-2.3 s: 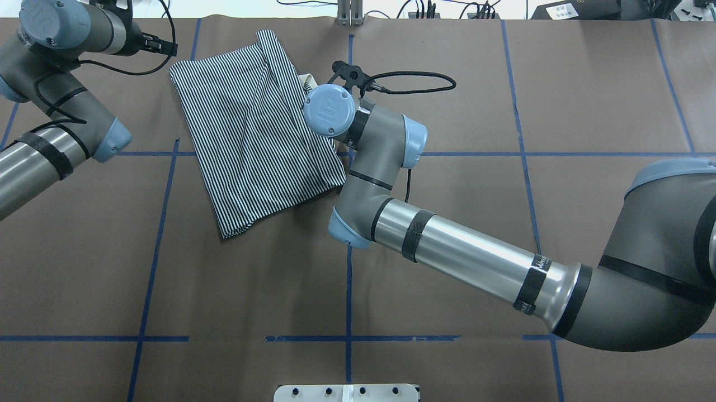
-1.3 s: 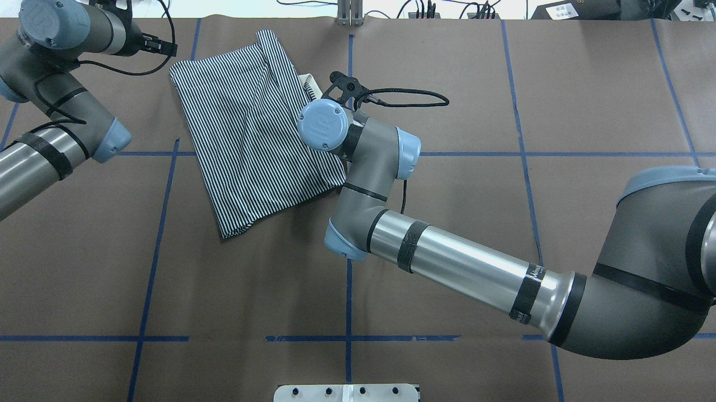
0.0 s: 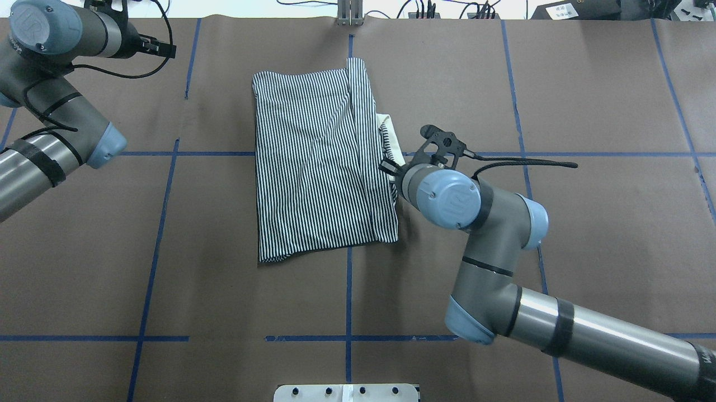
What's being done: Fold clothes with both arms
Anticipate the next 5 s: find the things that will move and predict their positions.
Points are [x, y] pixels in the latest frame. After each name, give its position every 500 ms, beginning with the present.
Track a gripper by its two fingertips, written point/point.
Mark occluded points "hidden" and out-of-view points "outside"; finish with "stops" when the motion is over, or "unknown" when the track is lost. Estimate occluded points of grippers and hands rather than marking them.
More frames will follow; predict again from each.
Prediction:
striped garment: [323, 163] [337, 176] [339, 179] [339, 179] [339, 179] [339, 179] [339, 179] [339, 179] [339, 179] [345, 183] [354, 189]
robot's right gripper: [397, 171]/[399, 172] [413, 201]/[415, 202] [405, 207]/[431, 214] [378, 219]/[422, 220] [370, 254]/[407, 242] [377, 266]/[399, 253] [381, 270]/[395, 261] [387, 263]/[388, 263] [392, 250]/[393, 250] [435, 258]/[435, 257] [440, 273]/[450, 269]

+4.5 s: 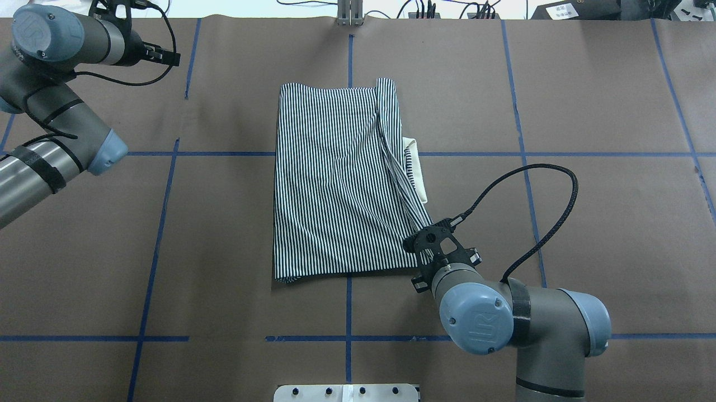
robot's right gripper: [437, 259]/[438, 259] [437, 274]/[452, 268] [410, 256]/[451, 240] [396, 215]/[436, 200] [401, 219]/[440, 203] [405, 223]/[444, 208] [405, 225]/[443, 210] [409, 226]/[447, 210] [443, 213]/[479, 194] [441, 201]/[478, 183] [397, 208]/[435, 192]

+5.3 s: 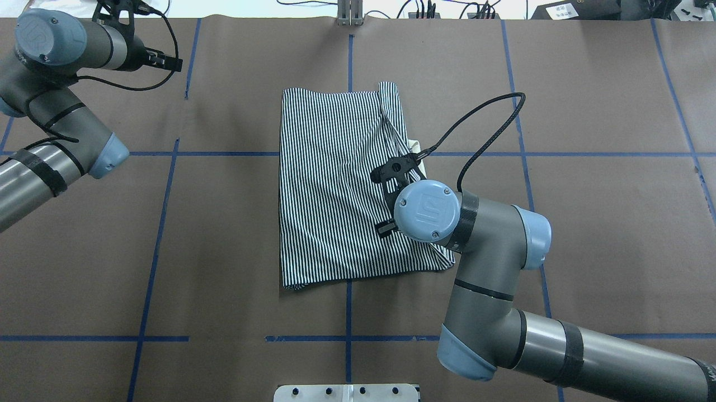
robot's right gripper: [393, 224]/[424, 211] [406, 231]/[419, 225] [412, 228]/[419, 224] [420, 223]/[420, 223] [454, 232]/[454, 232] [443, 238]/[464, 228] [410, 199]/[449, 184] [400, 171]/[438, 157] [413, 164]/[450, 148] [439, 159]/[474, 142] [462, 147]/[498, 128]

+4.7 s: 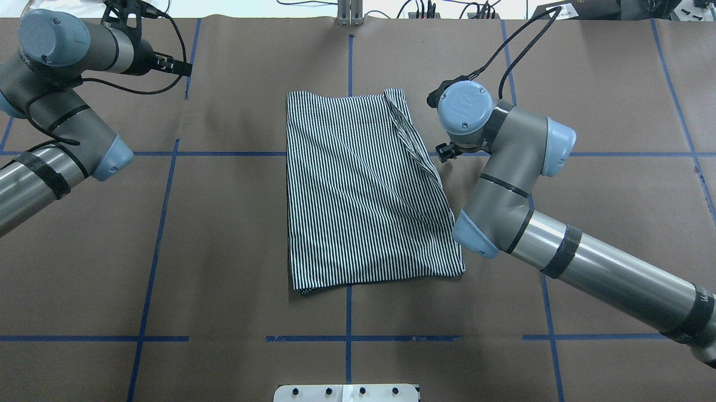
robot's left gripper: [154, 58]/[190, 69] [154, 58]/[190, 69] [155, 57]/[191, 69] [156, 58]/[192, 70] [157, 60]/[192, 71] [157, 60]/[192, 71] [157, 60]/[192, 71] [160, 60]/[195, 71] [199, 101]/[232, 103] [247, 186]/[282, 181] [279, 270]/[314, 255]
robot's right gripper: [455, 154]/[490, 136] [448, 140]/[485, 123] [392, 133]/[430, 119] [387, 148]/[424, 134] [400, 153]/[436, 138] [417, 145]/[453, 129] [454, 133]/[489, 115] [451, 121]/[487, 103] [441, 141]/[482, 131] [417, 166]/[457, 170] [414, 171]/[453, 177]

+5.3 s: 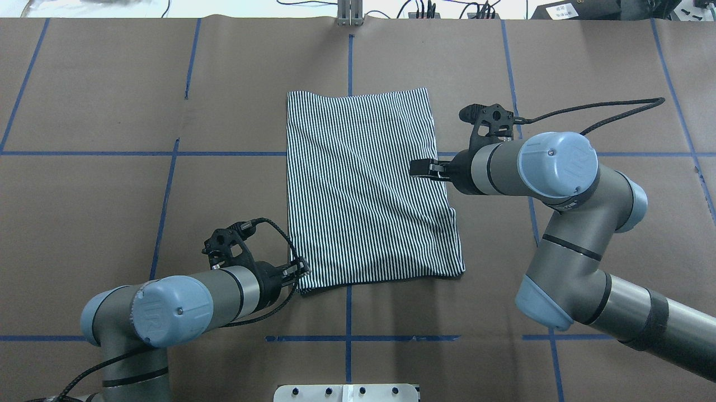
robot's left gripper: [290, 276]/[310, 266] [292, 277]/[307, 269] [290, 278]/[304, 270] [291, 282]/[307, 274] [295, 284]/[306, 279] [302, 287]/[305, 286] [306, 286]/[307, 285] [307, 285]/[308, 284] stops
robot's right gripper: [414, 172]/[453, 178] [414, 173]/[453, 179] [414, 173]/[453, 179] [415, 173]/[454, 179] [415, 173]/[454, 179] [416, 173]/[455, 179] [413, 181]/[452, 193] [405, 237]/[435, 253] [408, 258]/[433, 273] [402, 246]/[426, 261] [406, 245]/[430, 259]

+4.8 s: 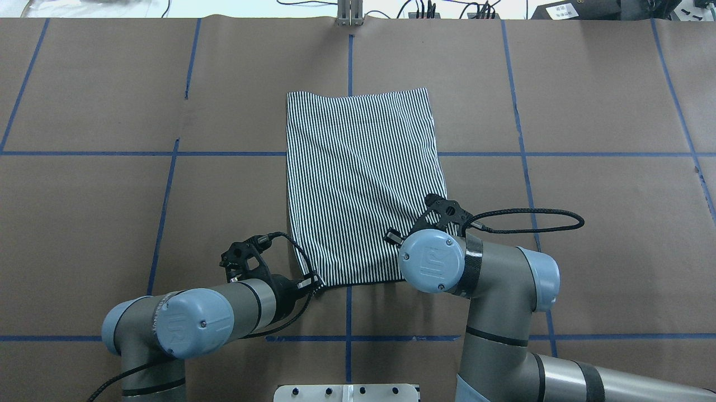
striped garment: [368, 190] [368, 190] [368, 190] [367, 190] [367, 190] [365, 192] [359, 209] [351, 234] [347, 227] [343, 219] [339, 211]
robot's left gripper: [312, 284]/[313, 283] [312, 284]/[313, 283] [312, 284]/[313, 283] [312, 284]/[313, 283] [312, 284]/[313, 284] [313, 284]/[314, 283] [305, 292]/[306, 292] [283, 291]/[284, 291] [271, 218]/[272, 217] [269, 193]/[270, 192] [271, 182]/[272, 181]
robot's right gripper: [404, 244]/[428, 258] [408, 246]/[431, 259] [413, 248]/[426, 256] [410, 248]/[421, 255] [414, 249]/[415, 250] [411, 248]/[412, 249] [408, 253]/[409, 254] [411, 264]/[413, 265] [390, 230]/[392, 231] [382, 188]/[384, 189] [375, 165]/[377, 166]

